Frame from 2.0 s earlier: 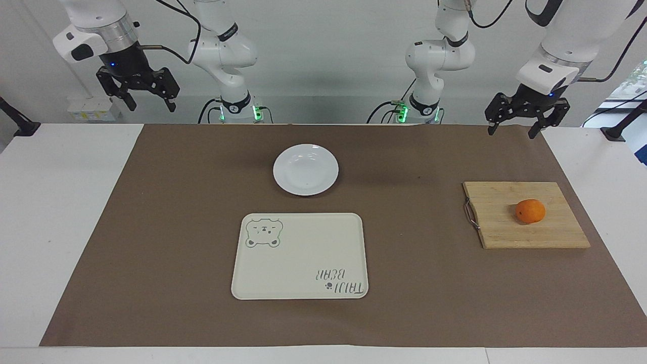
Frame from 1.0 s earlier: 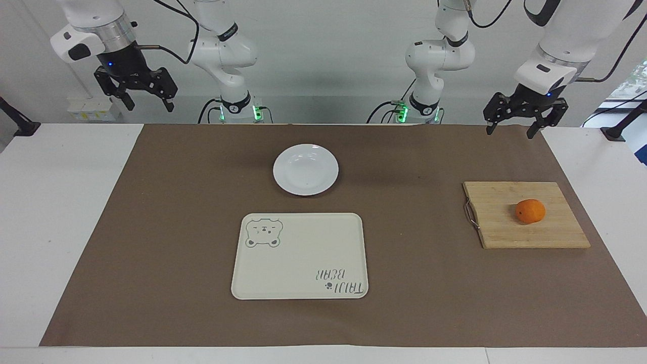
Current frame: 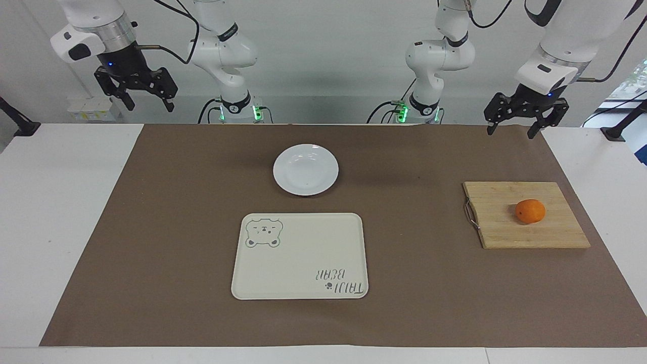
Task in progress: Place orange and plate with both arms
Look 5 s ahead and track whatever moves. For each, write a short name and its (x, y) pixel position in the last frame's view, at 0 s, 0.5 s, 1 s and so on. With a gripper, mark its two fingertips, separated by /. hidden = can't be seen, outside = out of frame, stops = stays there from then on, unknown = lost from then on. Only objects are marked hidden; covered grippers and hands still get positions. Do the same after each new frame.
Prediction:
right gripper: (489, 134)/(530, 139) (488, 134)/(529, 139) (490, 135)/(531, 140) (497, 139)/(539, 144) (505, 150)/(546, 154) (517, 178)/(554, 182) (525, 204)/(556, 206) (521, 211)/(551, 211) stops

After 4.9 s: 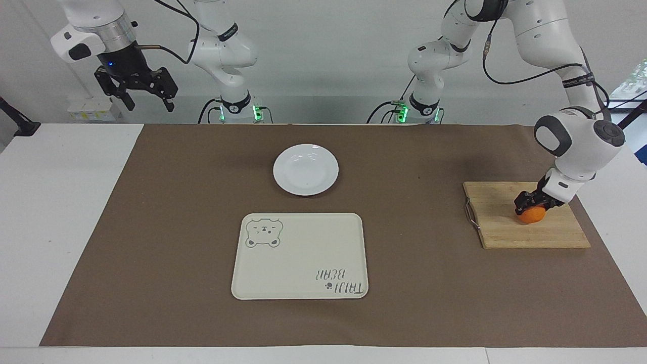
orange: (532, 211) (531, 210) (513, 200) (420, 181) (334, 167) (296, 166) (292, 162) (294, 160) stops
left gripper: (131, 110)/(171, 111) (131, 110)/(171, 111) (131, 110)/(171, 111) (131, 110)/(171, 111) (131, 110)/(171, 111) (131, 110)/(171, 111) (131, 110)/(171, 111) (131, 110)/(171, 111) (133, 111)/(173, 112) (158, 136)/(196, 134) (204, 165)/(235, 159)
right gripper: (517, 213)/(547, 209) (517, 212)/(547, 208) (497, 199)/(529, 198) (405, 179)/(435, 182) (322, 164)/(346, 169) (294, 159)/(319, 166) (299, 162)/(327, 170) (367, 180)/(398, 187) (428, 176)/(462, 186) (463, 145)/(502, 154) (478, 132)/(521, 139)

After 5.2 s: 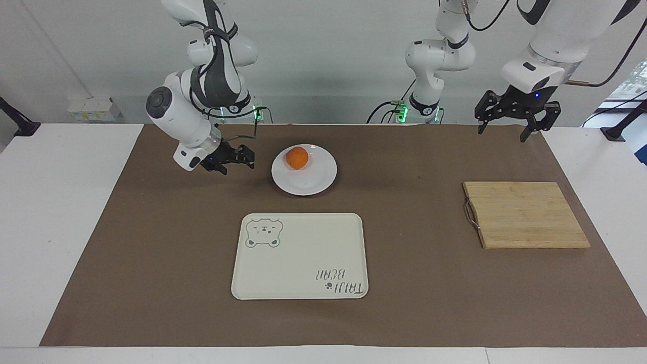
orange: (297, 158) (297, 158) (297, 158) (297, 158) (297, 158) (299, 158) (315, 168) (334, 180) (334, 184) (334, 192) (325, 224)
white plate: (304, 169) (304, 169) (304, 169) (304, 169) (304, 169) (307, 170) (306, 172) (304, 175) (309, 180) (316, 193) (314, 217)
left gripper: (225, 173)/(253, 167) (257, 171)/(278, 164) (260, 170)/(281, 164) (264, 167)/(283, 162) (277, 165)/(282, 163) (280, 166)/(283, 164) (279, 166)/(281, 164) (277, 167)/(279, 164) (281, 171)/(283, 168) (284, 184)/(286, 181) (282, 205)/(284, 202)

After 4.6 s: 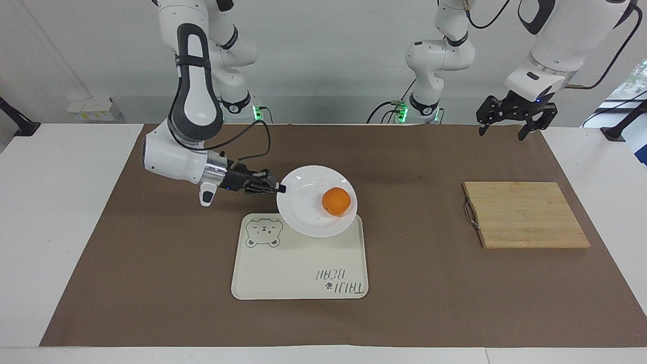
orange: (337, 201) (320, 233) (313, 248) (315, 235) (317, 227) (315, 225) (301, 221) (301, 220) (309, 220) stops
white plate: (316, 201) (314, 223) (312, 234) (307, 236) (302, 236) stops
left gripper: (284, 191)/(286, 188) (281, 211)/(283, 208) (280, 222)/(282, 219) (275, 226)/(277, 223) (272, 227)/(274, 224) (260, 228)/(270, 222) (220, 225)/(246, 219) (165, 197)/(201, 197) (137, 163)/(173, 165) (132, 130)/(169, 131) (131, 115)/(169, 117)

